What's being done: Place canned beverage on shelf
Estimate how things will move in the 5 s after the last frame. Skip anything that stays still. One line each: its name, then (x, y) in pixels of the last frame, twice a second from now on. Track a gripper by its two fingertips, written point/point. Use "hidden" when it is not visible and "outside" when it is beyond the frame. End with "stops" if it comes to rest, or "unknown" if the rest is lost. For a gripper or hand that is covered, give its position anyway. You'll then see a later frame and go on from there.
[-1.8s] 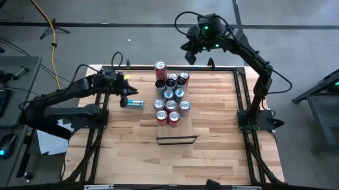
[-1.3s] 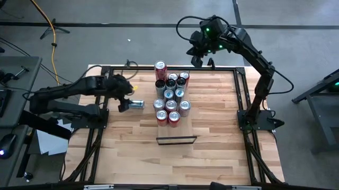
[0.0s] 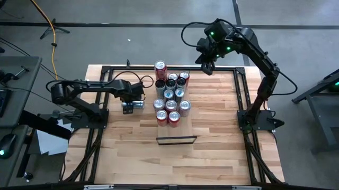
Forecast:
slim silver and blue can: (133, 105) (133, 104) (131, 98) (132, 89) (147, 110) (146, 106) (146, 103) (146, 100) (148, 97) (150, 95) (151, 93)
robot's left gripper: (129, 98)/(130, 107) (126, 100)/(126, 108) (122, 98)/(123, 101) (125, 86)/(125, 90) (137, 108)/(137, 113) (135, 103)/(135, 107) (135, 100)/(135, 105) (133, 98)/(133, 103) (134, 90)/(134, 95) (140, 90)/(140, 95) (141, 89)/(142, 95)
robot's right gripper: (195, 62)/(195, 62) (195, 63)/(195, 63) (188, 63)/(188, 63) (175, 78)/(175, 78) (167, 89)/(164, 84) (162, 102)/(160, 83) (153, 104)/(153, 87) (155, 95)/(156, 78) (156, 103)/(156, 85) (153, 102)/(153, 84) (151, 101)/(151, 85)

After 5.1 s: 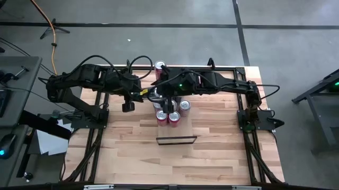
slim silver and blue can: (151, 93) (151, 93) (163, 88) (170, 85) (178, 81) (176, 69) (170, 65) (167, 67) (164, 68) (156, 75) (142, 89)
robot's left gripper: (141, 89)/(141, 95) (141, 88)/(142, 95) (130, 84)/(133, 96) (137, 84)/(141, 92) (143, 87)/(145, 93) (149, 65)/(150, 70) (160, 58)/(159, 67) (161, 60)/(161, 70) (161, 61)/(161, 67) (149, 56)/(151, 61) (138, 83)/(142, 87)
robot's right gripper: (152, 101)/(151, 86) (151, 98)/(151, 88) (161, 91)/(161, 82) (176, 87)/(176, 78) (183, 90)/(184, 82) (189, 67)/(190, 61) (174, 71)/(174, 64) (172, 75)/(172, 68) (171, 76)/(171, 69) (176, 76)/(178, 65) (188, 68)/(194, 58)

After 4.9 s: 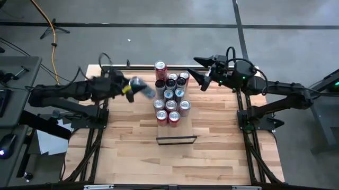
slim silver and blue can: (142, 88) (142, 94) (150, 96) (153, 95) (156, 96) (159, 98) (159, 98) (159, 98) (143, 103) (132, 106) (132, 106)
robot's left gripper: (140, 79)/(143, 82) (139, 85)/(144, 88) (149, 89)/(153, 93) (153, 88)/(156, 93) (157, 90)/(159, 95) (161, 92)/(163, 98) (161, 92)/(163, 98) (161, 91)/(163, 99) (161, 89)/(164, 98) (154, 84)/(157, 93) (124, 90)/(130, 97)

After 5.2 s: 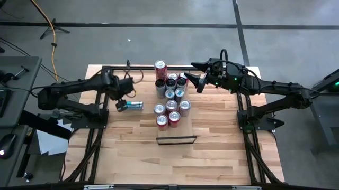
slim silver and blue can: (132, 106) (132, 106) (131, 106) (131, 106) (139, 101) (145, 98) (150, 97) (154, 97) (155, 97) (168, 85) (179, 64)
robot's left gripper: (118, 95)/(122, 103) (119, 98)/(121, 107) (123, 101)/(125, 109) (122, 103)/(123, 111) (123, 100)/(124, 104) (134, 99)/(135, 103) (136, 99)/(137, 103) (136, 99)/(137, 103) (137, 98)/(138, 105) (134, 80)/(138, 90) (144, 67)/(144, 74)
robot's right gripper: (185, 73)/(191, 64) (185, 73)/(191, 64) (183, 74)/(189, 65) (183, 74)/(189, 65) (183, 74)/(189, 65) (179, 89)/(180, 77) (163, 99)/(162, 85) (154, 104)/(153, 91) (153, 101)/(152, 93) (175, 91)/(174, 82) (187, 72)/(188, 65)

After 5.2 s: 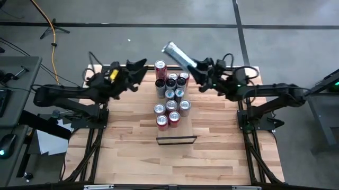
slim silver and blue can: (180, 56) (166, 59) (160, 62) (153, 66) (147, 73) (143, 94) (148, 95) (154, 97) (155, 98) stops
robot's left gripper: (147, 60)/(148, 66) (157, 52)/(157, 60) (159, 51)/(159, 59) (159, 52)/(159, 57) (146, 63)/(148, 69) (145, 86)/(147, 91) (152, 88)/(154, 94) (158, 90)/(160, 96) (159, 92)/(161, 98) stops
robot's right gripper: (190, 66)/(191, 59) (176, 67)/(177, 60) (172, 73)/(172, 66) (172, 73)/(172, 66) (185, 68)/(188, 56) (192, 66)/(197, 57) (183, 71)/(188, 62) (182, 72)/(187, 64) (166, 87)/(172, 81) (156, 93)/(163, 87) (156, 94)/(156, 94)

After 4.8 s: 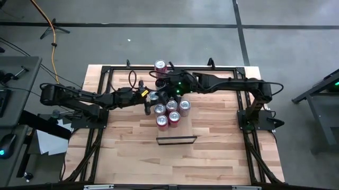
slim silver and blue can: (155, 99) (156, 99) (156, 99) (155, 98) (153, 97) (154, 94) (161, 88) (169, 84) (170, 82) (170, 81) (168, 78)
robot's left gripper: (160, 93)/(161, 99) (160, 94)/(162, 100) (160, 93)/(162, 100) (160, 92)/(162, 98) (158, 91)/(160, 97) (153, 87)/(155, 93) (162, 80)/(164, 87) (173, 79)/(175, 85) (174, 75)/(176, 82) (175, 73)/(177, 80) (172, 68)/(174, 75)
robot's right gripper: (155, 94)/(158, 91) (156, 96)/(157, 96) (155, 97)/(155, 97) (156, 97)/(156, 97) (154, 94)/(154, 94) (152, 82)/(152, 82) (168, 81)/(173, 74) (168, 78)/(179, 72) (165, 78)/(176, 73) (165, 79)/(176, 73) (166, 74)/(176, 68)

